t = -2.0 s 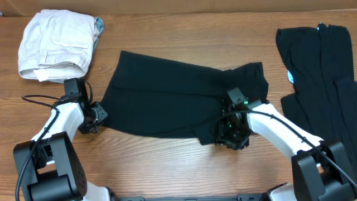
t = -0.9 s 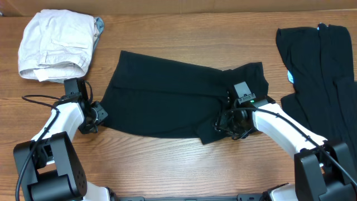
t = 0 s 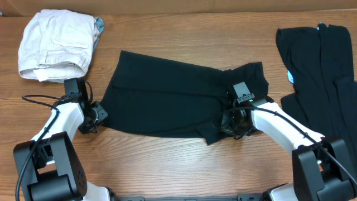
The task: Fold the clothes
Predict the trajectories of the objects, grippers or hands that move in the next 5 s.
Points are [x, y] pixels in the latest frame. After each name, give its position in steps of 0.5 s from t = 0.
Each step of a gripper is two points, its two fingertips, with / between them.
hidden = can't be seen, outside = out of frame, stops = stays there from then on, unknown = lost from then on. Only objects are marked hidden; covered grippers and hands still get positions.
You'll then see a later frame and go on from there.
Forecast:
black shirt: [182, 99] [183, 98] [185, 97] [190, 100] [193, 100] [194, 99] [194, 99] [194, 99] [194, 99] [194, 99] [188, 99]
robot's left gripper: [100, 121]/[100, 121] [99, 124]/[99, 124] [94, 117]/[95, 117] [99, 98]/[99, 98] [112, 77]/[112, 77] [113, 82]/[113, 82] [99, 84]/[124, 77] [106, 66]/[131, 67] [110, 78]/[132, 78] [117, 78]/[137, 79] [126, 79]/[126, 79]
robot's right gripper: [228, 130]/[228, 130] [240, 121]/[240, 121] [254, 140]/[254, 140] [251, 122]/[251, 122] [252, 99]/[252, 99] [252, 95]/[252, 95] [241, 91]/[263, 97] [241, 82]/[267, 87] [242, 87]/[268, 91] [241, 87]/[268, 91] [246, 87]/[263, 89]

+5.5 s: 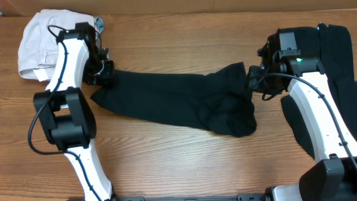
black shirt: [183, 99] [185, 100] [192, 100] [193, 100] [193, 100] [193, 100] [194, 100] [195, 100] [199, 101] [208, 101] [213, 100]
robot's left gripper: [109, 83]/[109, 83] [132, 72]/[132, 72] [164, 89]/[176, 93] [166, 87]/[181, 91] [153, 53]/[171, 56] [144, 51]/[163, 55] [143, 51]/[164, 55] [143, 52]/[164, 55] [143, 51]/[164, 55] [143, 51]/[164, 55] [138, 45]/[159, 48]
robot's right gripper: [246, 86]/[256, 88] [246, 87]/[256, 89] [246, 86]/[258, 88] [246, 85]/[259, 87] [230, 100]/[253, 104] [229, 100]/[251, 105] [227, 104]/[244, 109] [232, 105]/[243, 108] [243, 106]/[243, 106] [259, 99]/[259, 99] [252, 85]/[252, 85]

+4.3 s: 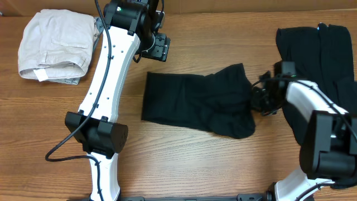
black shirt: [202, 102] [219, 99] [202, 100] [186, 103] [186, 103] [186, 102] [185, 102] stops
robot's left gripper: [143, 51]/[164, 55] [141, 49]/[162, 53] [117, 37]/[139, 38] [96, 38]/[120, 36] [95, 37]/[121, 36] [95, 37]/[121, 36] [96, 37]/[121, 36] [95, 37]/[121, 36] [96, 38]/[125, 35] stops
robot's right gripper: [249, 106]/[249, 106] [262, 91]/[262, 91] [210, 83]/[210, 83] [165, 98]/[171, 97] [162, 95]/[179, 92] [196, 92]/[211, 93] [187, 85]/[187, 85] [155, 71]/[177, 71] [176, 90]/[200, 90] [170, 121]/[170, 121] [157, 136]/[158, 136]

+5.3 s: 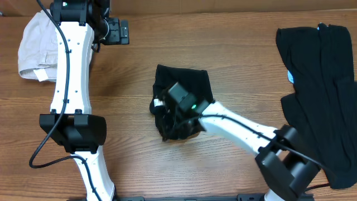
black shirt: [183, 102] [183, 102] [183, 102] [187, 102] [194, 103] [186, 106] [160, 59] [108, 23] [65, 8] [61, 12] [57, 21]
robot's left gripper: [97, 40]/[126, 38] [109, 52]/[137, 49] [140, 87]/[161, 84] [155, 101]/[175, 100] [176, 102]/[182, 102] [171, 101]/[172, 101] [151, 48]/[152, 48] [80, 16]/[80, 16] outside [37, 9]/[37, 8] [48, 21]/[48, 20]
robot's right gripper: [161, 127]/[161, 127] [204, 74]/[229, 78] [229, 77]/[253, 85] [230, 79]/[254, 86] [230, 80]/[255, 87] [232, 80]/[257, 87] [232, 79]/[257, 86] [232, 79]/[257, 86] [232, 81]/[257, 86] [232, 82]/[258, 87] [232, 84]/[258, 89]

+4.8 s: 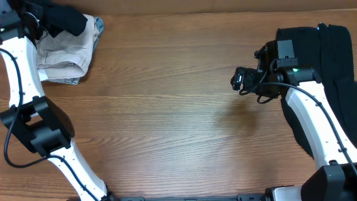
black shirt: [58, 18] [56, 26] [54, 31] [53, 32] [53, 33] [53, 36] stops
robot's left gripper: [39, 15]/[39, 14] [53, 33]/[54, 27] [33, 66]/[38, 44] [35, 41]/[54, 28] [24, 5]/[54, 1] [41, 39]/[66, 34] [41, 43]/[65, 35] [23, 25]/[51, 16] outside [5, 9]/outside [5, 10]/outside
robot's right gripper: [232, 83]/[258, 88] [232, 84]/[258, 89] [233, 82]/[258, 87] [233, 82]/[258, 87] [233, 84]/[258, 89] [233, 84]/[258, 89] [233, 84]/[258, 89] [235, 75]/[261, 79] [264, 36]/[302, 39] [281, 47]/[324, 48] [283, 46]/[326, 48]

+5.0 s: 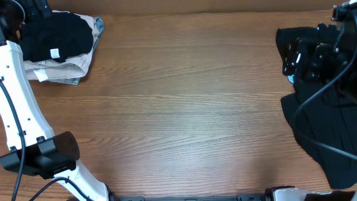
robot's left gripper: [5, 10]/outside [5, 10]/outside [6, 10]/outside [6, 10]/outside [6, 10]/outside [6, 10]/outside [11, 13]/[46, 3] [75, 63]/[110, 61] [78, 111]/[113, 110] [78, 104]/[113, 104] [77, 113]/[112, 112]
robot's right gripper: [283, 46]/[326, 48] [276, 68]/[315, 69] [256, 108]/[287, 107] [252, 114]/[280, 111] stops

